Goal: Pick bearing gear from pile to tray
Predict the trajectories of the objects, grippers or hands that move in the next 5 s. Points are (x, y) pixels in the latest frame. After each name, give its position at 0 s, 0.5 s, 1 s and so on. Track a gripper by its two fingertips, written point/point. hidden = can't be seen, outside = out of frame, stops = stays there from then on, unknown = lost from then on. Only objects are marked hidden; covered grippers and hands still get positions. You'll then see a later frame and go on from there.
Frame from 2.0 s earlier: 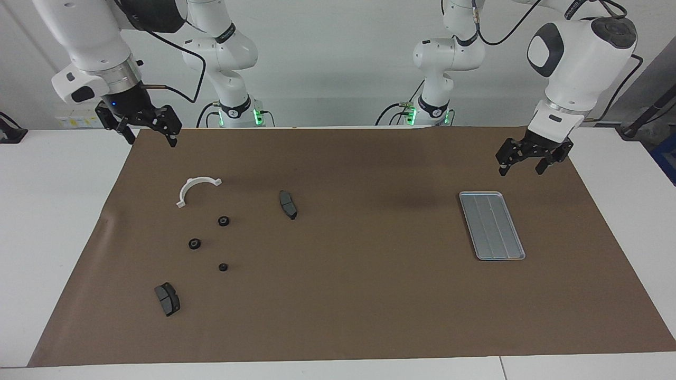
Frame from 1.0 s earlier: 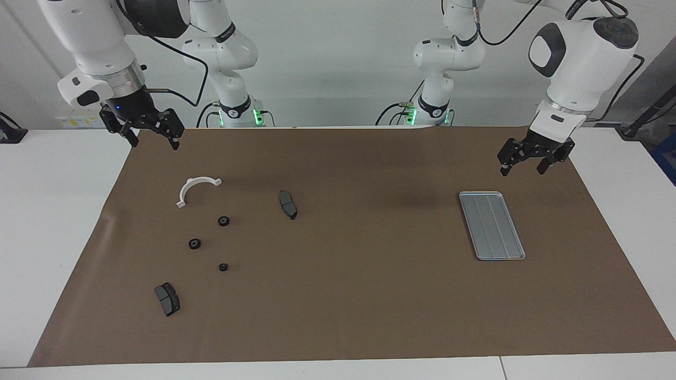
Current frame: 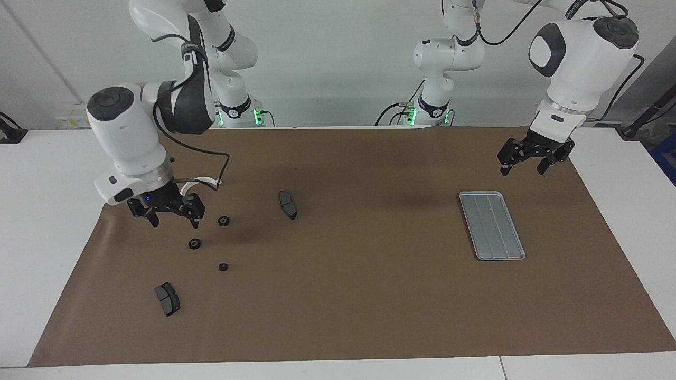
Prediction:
small black bearing gear: (223, 267) (223, 267) (223, 267) (223, 267) (223, 267) (223, 267) (222, 263) (322, 221) (350, 222) (361, 225) (361, 227)
robot's left gripper: (506, 173)/(540, 171) (506, 173)/(540, 171) (506, 173)/(540, 171) (506, 173)/(540, 171) (506, 173)/(540, 171) (506, 173)/(540, 171) (506, 173)/(540, 171) (506, 173)/(540, 171) (503, 170)/(537, 169) (494, 174)/(527, 171) (442, 195)/(473, 191)
robot's right gripper: (158, 226)/(195, 226) (198, 262)/(232, 259) (208, 267)/(239, 265) (210, 266)/(234, 265) (214, 266)/(231, 265) (218, 266)/(226, 265) (234, 250)/(242, 250) (318, 219)/(326, 220) (356, 220)/(363, 222) (356, 222)/(370, 225) (335, 220)/(364, 227)

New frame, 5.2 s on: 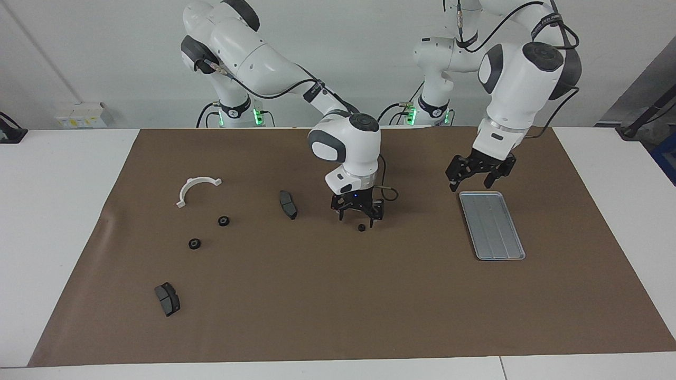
small black bearing gear: (361, 227) (361, 227) (361, 227) (361, 227) (361, 227) (361, 227) (361, 227) (362, 228) (434, 233) (484, 230) (486, 229)
black bearing gear: (194, 244) (194, 244) (194, 244) (194, 244) (194, 244) (194, 244) (194, 244) (195, 244) (242, 236) (297, 223) (342, 226)
robot's left gripper: (421, 203)/(452, 200) (367, 228)/(398, 226) (346, 230)/(375, 230) (347, 224)/(370, 224) (349, 228)/(368, 228) (352, 229)/(366, 229) (355, 228)/(363, 228) (367, 232)/(374, 232) (465, 234)/(473, 234) (484, 229)/(491, 229) (475, 229)/(502, 228)
robot's right gripper: (314, 222)/(344, 228) (230, 230)/(264, 232) (181, 246)/(215, 239) (179, 246)/(210, 237) (179, 244)/(208, 235) (184, 244)/(202, 238) (189, 244)/(199, 241) (197, 239)/(208, 237) (262, 228)/(273, 228) (324, 215)/(334, 217) (349, 225)/(358, 227)

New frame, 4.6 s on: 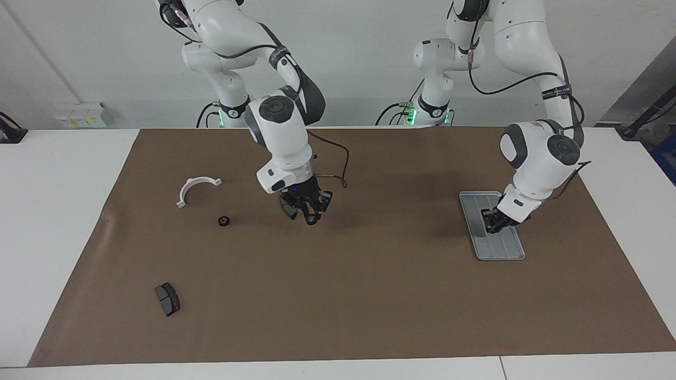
black bearing gear: (311, 220) (353, 228) (355, 231) (355, 231) (355, 231) (355, 231) (355, 231) (356, 231) (361, 232) (455, 244) (497, 228)
black bearing gear: (224, 221) (224, 221) (224, 221) (224, 221) (224, 221) (224, 221) (224, 221) (224, 221) (224, 221) (226, 219) (263, 211)
robot's left gripper: (480, 228)/(491, 228) (471, 231)/(497, 230) (432, 236)/(458, 233) (375, 241)/(401, 240) (348, 236)/(371, 237) (346, 231)/(367, 233) (346, 230)/(364, 232) (351, 231)/(361, 232) (370, 238)/(380, 238) (450, 244)/(462, 244) (493, 226)/(504, 228)
robot's right gripper: (334, 218)/(344, 220) (350, 226)/(360, 228) (341, 224)/(365, 230) (288, 224)/(320, 228) (219, 223)/(252, 219) (208, 230)/(236, 217) (212, 226)/(238, 212) (217, 225)/(234, 215) (220, 223)/(229, 219) (220, 221)/(230, 218) (256, 211)/(267, 211)

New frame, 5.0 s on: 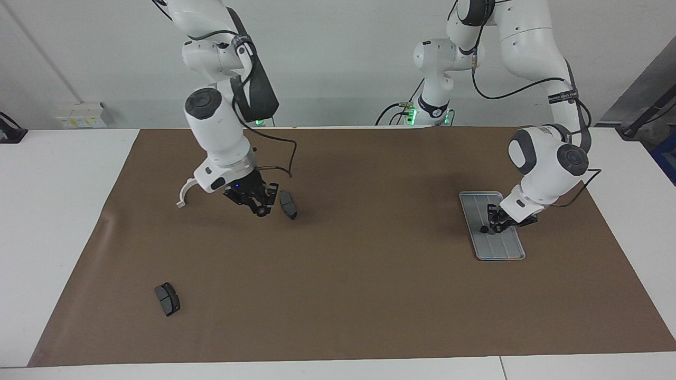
black bearing gear: (261, 211) (322, 210) (348, 223) (346, 227) (346, 227) (346, 227) (346, 227) (346, 227) (346, 226) (355, 228) (405, 234)
robot's left gripper: (492, 226)/(503, 228) (494, 219)/(508, 222) (478, 225)/(505, 227) (419, 228)/(444, 227) (364, 230)/(387, 230) (343, 228)/(365, 229) (338, 225)/(359, 227) (336, 225)/(356, 227) (337, 226)/(353, 227) (348, 228)/(359, 228) (430, 236)/(442, 235)
robot's right gripper: (254, 212)/(265, 211) (321, 211)/(332, 213) (343, 223)/(353, 226) (331, 225)/(356, 231) (265, 230)/(299, 235) (187, 214)/(224, 219) (139, 163)/(177, 167) (137, 149)/(175, 152) stops

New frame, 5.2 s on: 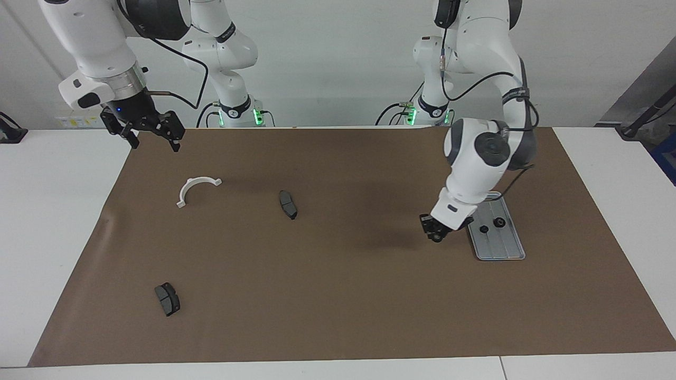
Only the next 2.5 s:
black bearing gear: (435, 236) (477, 204) (475, 202) (473, 206) stops
robot's left gripper: (461, 224)/(472, 224) (472, 198)/(483, 200) (468, 200)/(478, 201) (472, 202)/(497, 205) (506, 175)/(539, 179) (531, 138)/(569, 141)

